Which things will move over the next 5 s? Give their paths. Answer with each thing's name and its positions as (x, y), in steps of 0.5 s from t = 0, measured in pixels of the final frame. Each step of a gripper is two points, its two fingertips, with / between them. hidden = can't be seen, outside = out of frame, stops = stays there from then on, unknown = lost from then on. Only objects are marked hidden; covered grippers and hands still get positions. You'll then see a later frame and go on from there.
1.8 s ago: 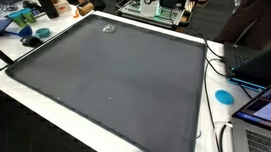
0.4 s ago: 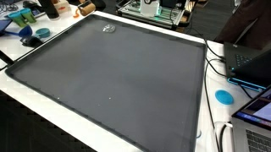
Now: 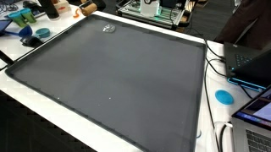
wooden hand roller: (88, 7) (90, 6) (96, 5) (100, 5) (104, 5) (108, 4) (113, 2) (112, 1) (112, 1) (115, 4) (116, 9)

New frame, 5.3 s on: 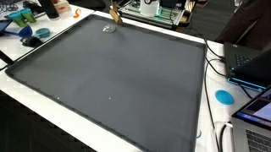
wooden hand roller: (115, 14) (114, 18) (112, 19) (112, 20) (111, 21) (110, 22) (108, 23) (107, 25) (106, 26) (103, 26) (96, 26)
black robot gripper: (112, 2)/(116, 3) (111, 8)/(115, 9) (109, 11)/(114, 12) (108, 11)/(112, 13) (106, 12)/(111, 13) (105, 13)/(109, 14) (103, 14)/(107, 15) (100, 15)/(104, 16) (97, 17)/(101, 17) (94, 16)/(98, 17) (89, 17)/(93, 17)

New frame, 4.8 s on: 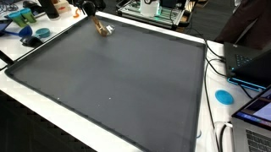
wooden hand roller: (99, 26) (92, 27) (93, 22) (99, 13) (111, 9) (119, 10) (120, 11) (121, 13) (123, 15) (123, 17) (119, 17)
black robot gripper: (91, 16)/(95, 16) (86, 16)/(90, 16) (86, 10)/(91, 10) (90, 1)/(94, 1) outside outside outside outside (121, 4)/(126, 4) (122, 6)/(126, 6) (118, 5)/(123, 6)

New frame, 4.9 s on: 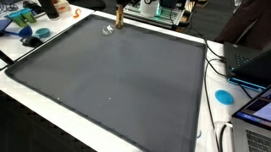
wooden hand roller: (119, 17) (115, 17) (112, 15) (108, 13) (103, 10) (100, 8) (99, 7) (97, 5) (94, 6) (92, 6) (90, 6)
black robot gripper: (119, 5)/(123, 6) (115, 5)/(119, 6) (110, 3)/(115, 4) (106, 1)/(111, 1) outside outside outside outside outside outside outside

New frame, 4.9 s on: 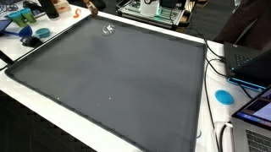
wooden hand roller: (90, 6) (89, 6) (89, 6) (92, 6) (95, 6) (101, 6) (106, 7) (111, 8) (112, 6) (115, 4) (118, 3)

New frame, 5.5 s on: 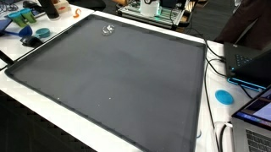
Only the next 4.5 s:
wooden hand roller: (120, 1) (118, 3) (114, 9) (110, 16) (107, 20) (105, 22) (104, 23) (103, 24) (101, 26) (100, 26)
black robot gripper: outside outside outside (104, 11)/(108, 10) (102, 14)/(105, 13) (100, 16)/(103, 14) (98, 16)/(101, 15) (97, 17)/(101, 16) (95, 18)/(99, 16) (95, 18)/(98, 17)

